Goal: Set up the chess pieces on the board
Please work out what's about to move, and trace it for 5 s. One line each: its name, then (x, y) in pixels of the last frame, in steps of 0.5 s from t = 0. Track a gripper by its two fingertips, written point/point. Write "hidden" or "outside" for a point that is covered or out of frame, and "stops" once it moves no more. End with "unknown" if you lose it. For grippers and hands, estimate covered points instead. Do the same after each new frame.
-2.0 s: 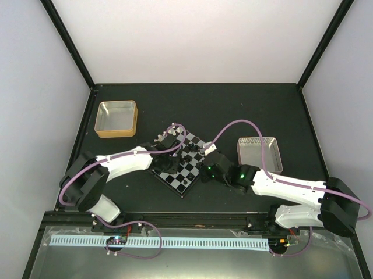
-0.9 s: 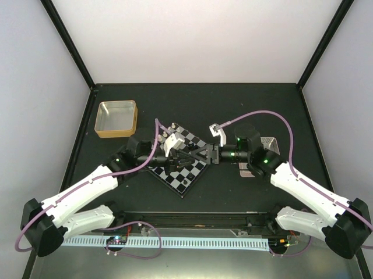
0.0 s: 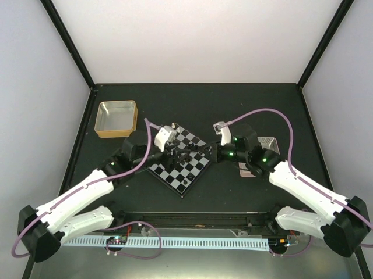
black chess piece: (200, 151) (200, 157) (198, 161) stops
left gripper: (189, 151)/(188, 157) (164, 142)/(165, 152) (158, 142)/(159, 153) (158, 142)/(159, 153) (159, 143)/(160, 153) (159, 143)/(160, 153) (160, 143)/(161, 153) stops
right gripper: (199, 153)/(199, 149) (201, 159)/(199, 155) (199, 163)/(196, 159) (199, 162)/(196, 159) (199, 162)/(194, 158) (194, 155)/(190, 151) (190, 152)/(185, 147) stops

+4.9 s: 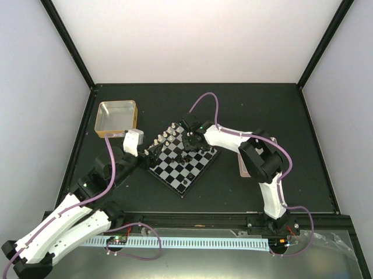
black chess piece: (191, 147) (189, 147) (188, 147) (184, 147) (180, 149) (178, 149) (181, 151) (183, 153) (184, 154) (185, 152) (184, 165)
left gripper: (163, 144)/(163, 153) (165, 147)/(167, 156) (168, 151)/(170, 159) (173, 153)/(174, 159) (176, 150)/(177, 155) (177, 149)/(179, 152) (180, 150)/(181, 153) (182, 152)/(183, 155) (183, 153)/(184, 156) (182, 154)/(183, 158) (167, 147)/(170, 155)
right gripper: (191, 149)/(188, 146) (190, 149)/(188, 145) (189, 148)/(187, 145) (184, 149)/(184, 145) (180, 150)/(180, 147) (178, 152)/(178, 146) (180, 151)/(179, 142) (183, 154)/(181, 146) (184, 156)/(182, 150) (185, 154)/(184, 150) (184, 167)/(183, 163)

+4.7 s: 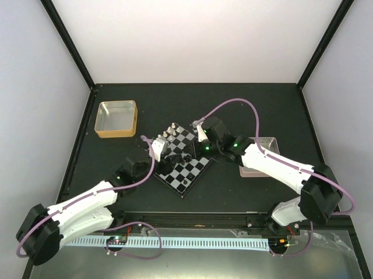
black chess piece: (186, 151) (182, 176) (181, 188) stops
left gripper: (181, 154)/(182, 160) (156, 142)/(159, 152) (147, 137)/(150, 149) (147, 138)/(150, 149) (151, 140)/(153, 151) (159, 146)/(160, 156) (172, 158)/(171, 166) (174, 157)/(172, 165) (175, 157)/(173, 164) stops
right gripper: (186, 153)/(185, 149) (183, 178)/(181, 175) (182, 189)/(180, 186) (183, 190)/(179, 186) (185, 186)/(179, 180) (188, 178)/(184, 172) (198, 173)/(196, 166) (200, 173)/(198, 166) (205, 178)/(204, 170) stops

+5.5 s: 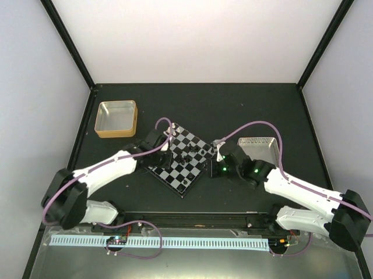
black chess pawn: (172, 161) (188, 152) (190, 151) (190, 151) (190, 151) (188, 151) (185, 163) (180, 174) (175, 183) stops
left gripper: (173, 159)/(172, 163) (188, 151)/(188, 155) (189, 149)/(189, 153) (189, 150)/(189, 153) (189, 150)/(189, 154) (184, 146)/(187, 156) (160, 140)/(161, 151) (153, 136)/(153, 149) (146, 133)/(146, 147) stops
right gripper: (207, 175)/(207, 165) (193, 150)/(193, 140) (188, 151)/(189, 142) (187, 151)/(188, 147) (188, 152)/(188, 149) (186, 152)/(186, 149) (186, 164)/(184, 161) (181, 175)/(179, 172) (177, 184)/(174, 181) stops

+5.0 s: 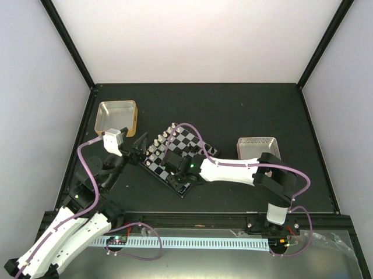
black chess pawn: hidden hidden (182, 161) (182, 161) (182, 161) (182, 161) (182, 165) (180, 175) (180, 178) stops
left gripper: (147, 133)/(147, 147) (152, 134)/(152, 148) (159, 136)/(160, 149) (160, 137)/(160, 149) (160, 137)/(160, 149) (160, 137)/(160, 149) (160, 137)/(160, 149) (156, 136)/(156, 149) (154, 135)/(154, 148) stops
right gripper: (178, 185)/(173, 180) (184, 169)/(179, 163) (186, 163)/(182, 157) (184, 163)/(180, 158) (184, 163)/(180, 159) (184, 163)/(181, 159) (183, 167)/(180, 164) (181, 177)/(178, 173) (181, 179)/(178, 176) stops

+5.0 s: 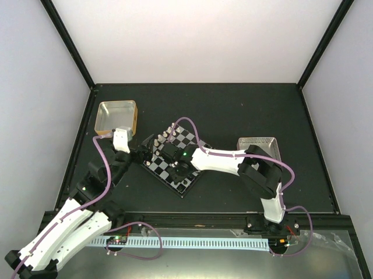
left gripper: (153, 135)/(153, 148) (153, 135)/(153, 148) (153, 135)/(153, 148) (153, 135)/(153, 148) (154, 135)/(154, 148) (154, 135)/(154, 148) (156, 135)/(156, 149) (166, 145)/(165, 155) (176, 151)/(175, 159) (179, 153)/(178, 158) (179, 152)/(179, 156)
right gripper: (180, 180)/(176, 176) (180, 180)/(176, 176) (180, 178)/(176, 174) (181, 169)/(177, 165) (183, 164)/(179, 159) (182, 164)/(177, 158) (182, 163)/(179, 159) (180, 161)/(179, 157) (179, 159)/(178, 155) (178, 158)/(178, 155) (180, 159)/(179, 153)

